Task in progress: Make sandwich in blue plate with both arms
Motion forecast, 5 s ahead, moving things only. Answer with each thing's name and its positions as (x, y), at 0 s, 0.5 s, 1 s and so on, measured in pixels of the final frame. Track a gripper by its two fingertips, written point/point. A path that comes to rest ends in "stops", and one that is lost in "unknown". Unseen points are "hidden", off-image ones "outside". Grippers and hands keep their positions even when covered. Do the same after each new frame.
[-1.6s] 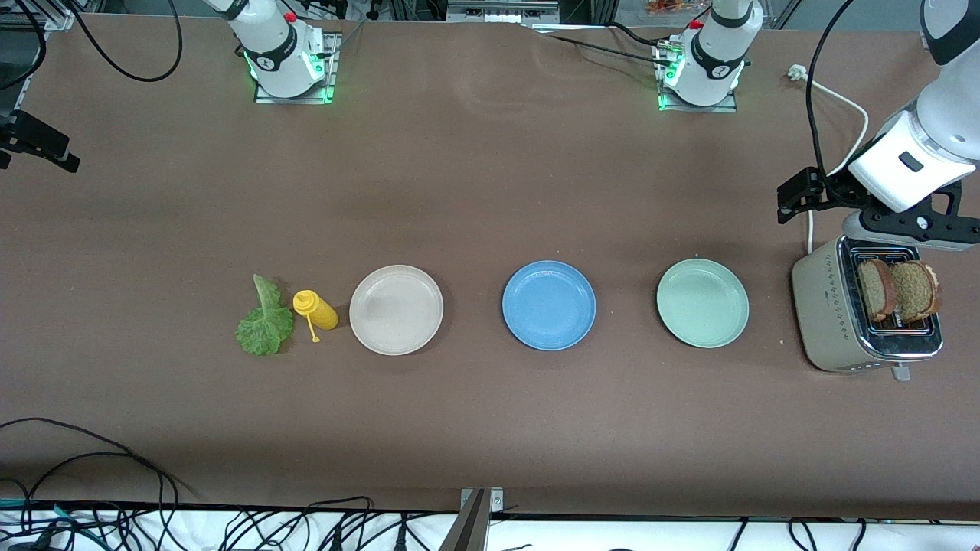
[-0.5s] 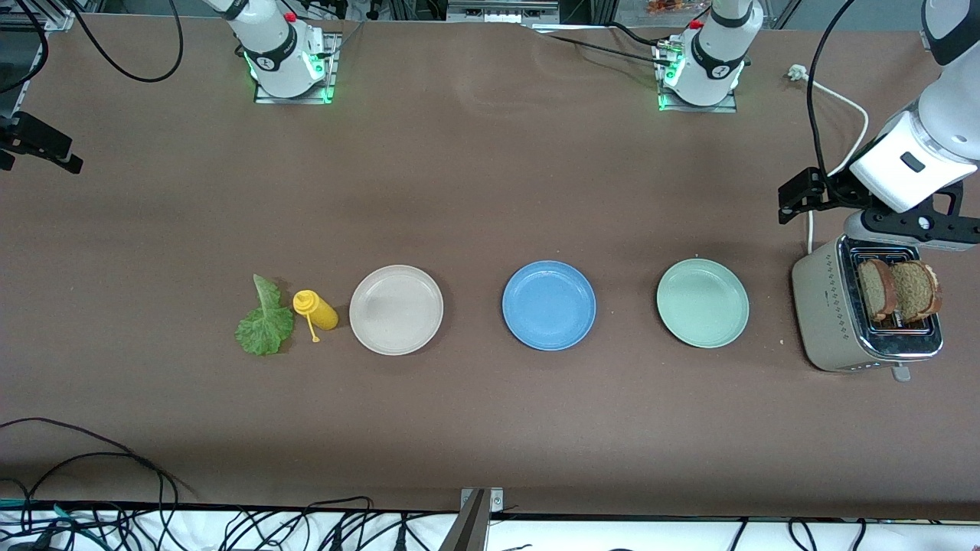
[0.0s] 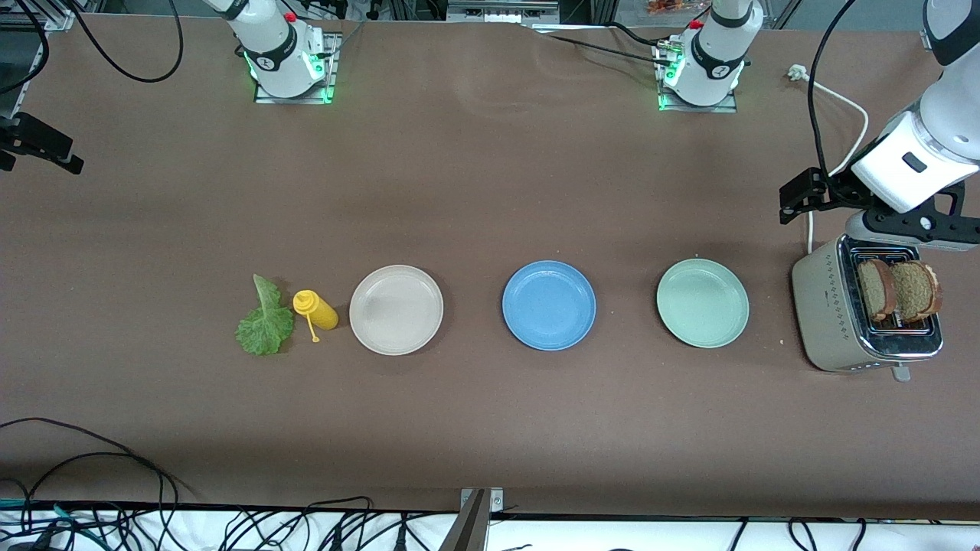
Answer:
robot's right gripper: (14, 164)/(77, 168) (16, 166)/(79, 170) (12, 165)/(75, 169) (12, 165)/(75, 169) (12, 165)/(75, 169) (10, 165)/(73, 169) (7, 164)/(70, 169) (6, 164)/(69, 169) outside/(61, 168) outside/(58, 168) outside/(53, 168)

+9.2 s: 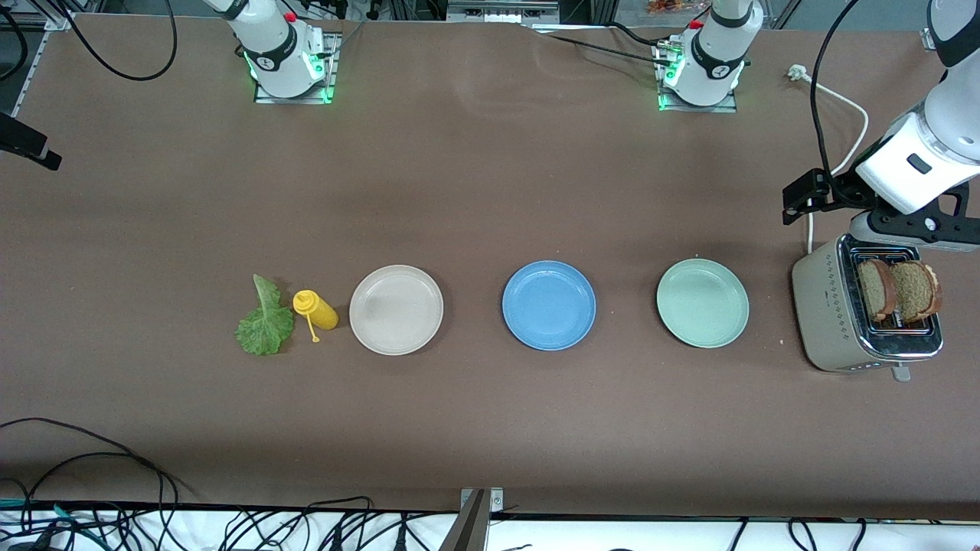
robot's left gripper: (787, 217)/(851, 225) (787, 217)/(851, 225) (787, 217)/(851, 225) (788, 218)/(851, 225) (791, 218)/(854, 225) (863, 241)/(920, 237) (882, 263)/(941, 257) (893, 289)/(946, 289) (860, 286)/(909, 288) (871, 275)/(893, 278) (888, 276)/(895, 277)

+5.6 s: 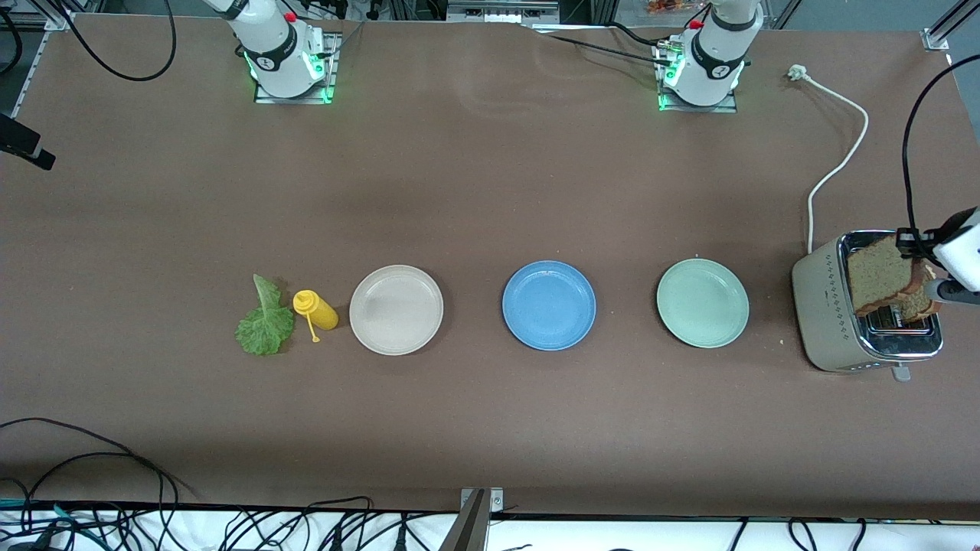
slice of brown bread: (884, 275) (800, 260) (695, 258) (612, 269) (562, 287) (542, 298) (541, 297) (539, 296) (541, 297) (545, 299) (548, 302)
robot's left gripper: (906, 251)/(912, 252) (825, 232)/(830, 234) (717, 231)/(721, 234) (632, 251)/(635, 253) (583, 276)/(586, 278) (559, 285)/(561, 286) (558, 283)/(560, 284) (560, 284)/(563, 286) (563, 285)/(580, 295) (593, 294)/(623, 315) (652, 305)/(688, 329)
robot's right gripper: outside/(49, 164) outside/(51, 164) outside/(58, 167) (1, 164)/(59, 169) (1, 165)/(59, 169) (2, 165)/(60, 169) (11, 170)/(68, 173) stops

